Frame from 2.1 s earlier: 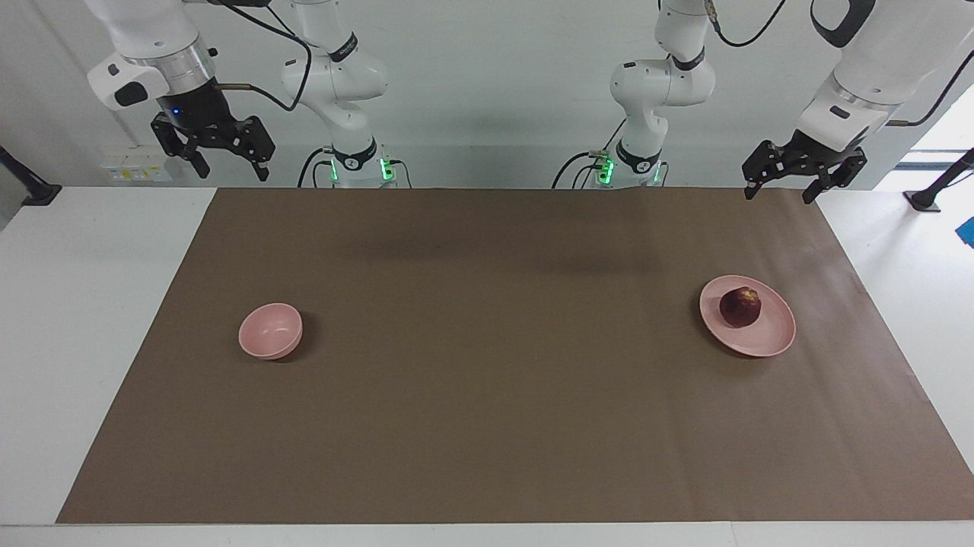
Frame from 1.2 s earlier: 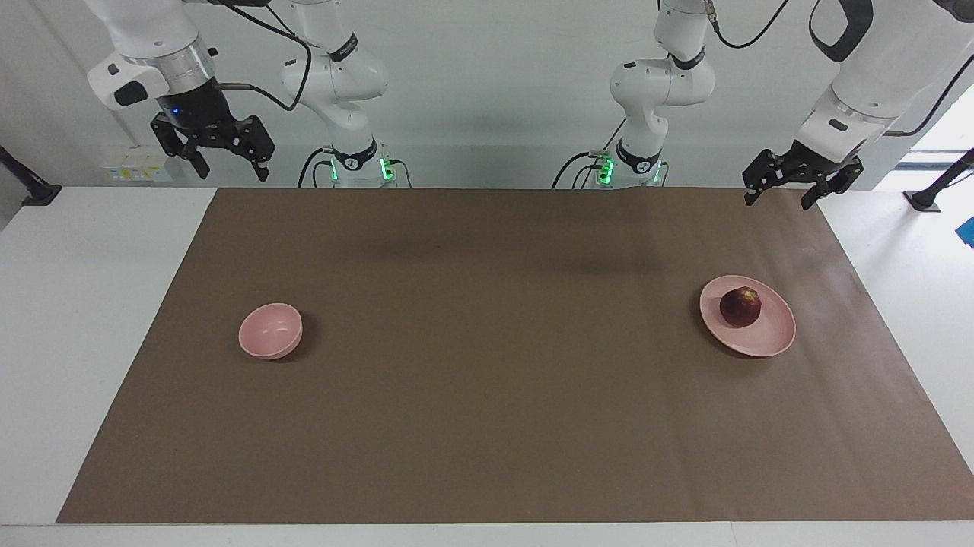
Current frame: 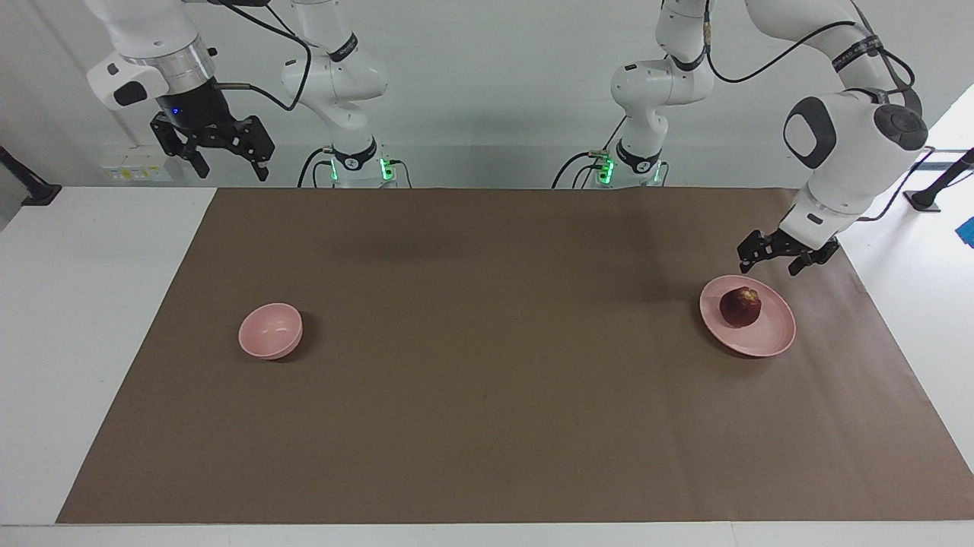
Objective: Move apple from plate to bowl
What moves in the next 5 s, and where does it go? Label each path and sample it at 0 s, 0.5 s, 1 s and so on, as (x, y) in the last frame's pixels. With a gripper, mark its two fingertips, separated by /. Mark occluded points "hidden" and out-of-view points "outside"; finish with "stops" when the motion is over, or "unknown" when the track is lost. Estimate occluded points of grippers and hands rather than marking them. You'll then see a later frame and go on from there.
dark red apple: (740, 307) (740, 307) (740, 307) (740, 307) (740, 307) (742, 307) (744, 305) (743, 305) (739, 306) (735, 315) (719, 290)
robot's left gripper: (745, 272)/(791, 273) (732, 303)/(774, 303) (725, 310)/(765, 311) (722, 309)/(762, 310) (721, 309)/(761, 310) (724, 309)/(756, 310) (729, 305)/(768, 305) (729, 306)/(759, 306) (724, 305)/(757, 306) (714, 313)/(754, 318) (698, 286)/(736, 291)

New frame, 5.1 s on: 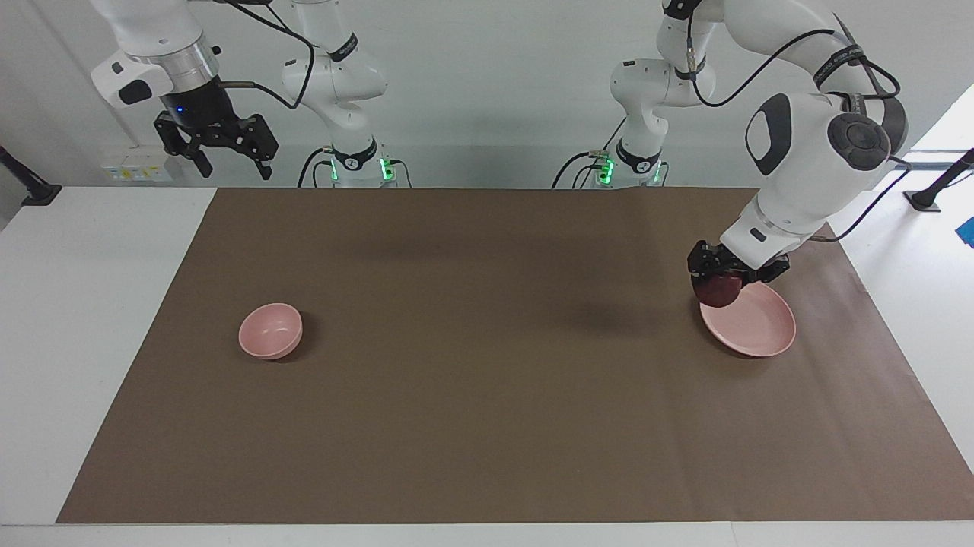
dark red apple: (717, 286) (696, 278) (638, 243) (583, 205) (531, 190) (473, 205) (427, 201) (392, 185) (374, 174) stops
robot's left gripper: (696, 282)/(735, 287) (678, 274)/(714, 280) (611, 238)/(644, 244) (567, 203)/(595, 205) (515, 181)/(538, 169) (460, 217)/(475, 194) (404, 211)/(417, 187) (374, 192)/(390, 174) (359, 178)/(377, 164) stops
robot's right gripper: (210, 173)/(265, 175) (221, 179)/(276, 176) (255, 198)/(305, 187) (290, 234)/(329, 211) (337, 244)/(362, 214) (346, 220)/(357, 185) (365, 217)/(376, 184) (376, 213)/(387, 180) (376, 202)/(387, 170) (372, 199)/(383, 166) (366, 191)/(375, 157)

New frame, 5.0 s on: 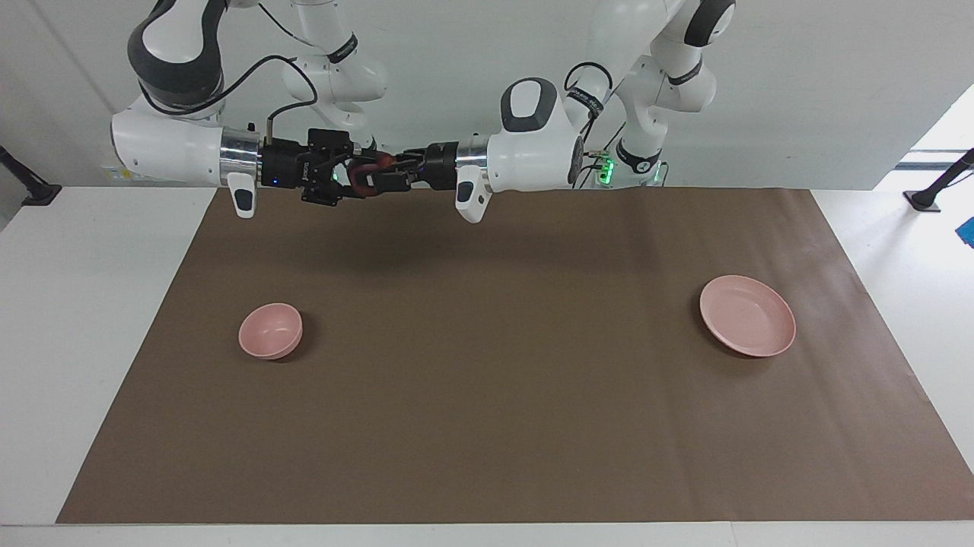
dark red apple: (371, 173) (370, 174) (370, 175) (371, 175) (373, 175) (374, 180) (353, 207) (311, 255) (270, 299) (251, 322) (260, 330)
robot's left gripper: (356, 177)/(374, 164) (355, 178)/(373, 165) (355, 178)/(373, 165) (355, 178)/(373, 165) (354, 177)/(377, 161) (374, 189)/(398, 173) (447, 224)/(475, 208) (518, 261)/(543, 241) (565, 286)/(598, 269) (645, 302)/(687, 299) (705, 289)/(754, 295)
robot's right gripper: (366, 192)/(376, 158) (362, 187)/(371, 153) (365, 186)/(374, 156) (365, 186)/(375, 157) (372, 185)/(382, 157) (369, 189)/(380, 161) (337, 214)/(358, 190) (288, 262)/(321, 245) (241, 298)/(284, 284) (222, 329)/(264, 314) (235, 330)/(276, 316)

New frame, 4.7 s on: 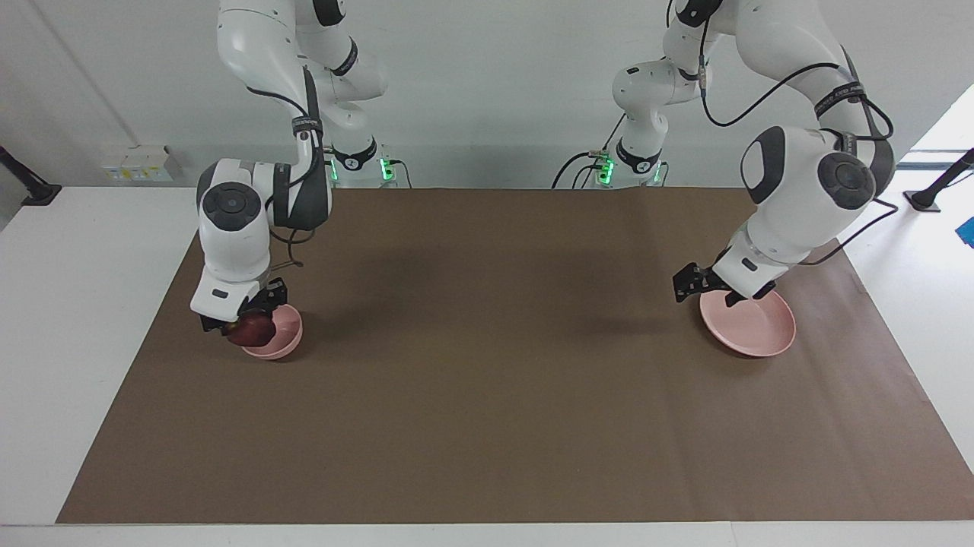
dark red apple: (250, 327) (261, 331) stops
robot's left gripper: (680, 299)/(726, 303) (713, 280)/(763, 285) (721, 274)/(770, 275) (739, 260)/(791, 259) (749, 222)/(803, 222) (756, 222)/(810, 220) (756, 222)/(810, 220) (739, 200)/(792, 201) (751, 179)/(805, 180) stops
robot's right gripper: (224, 330)/(265, 315) (238, 333)/(278, 320) (242, 338)/(281, 324) (243, 339)/(281, 326) (242, 339)/(283, 325) (238, 336)/(284, 322) (232, 318)/(282, 306) (240, 274)/(291, 267) (223, 201)/(277, 198) (220, 184)/(276, 180) (203, 175)/(257, 173)

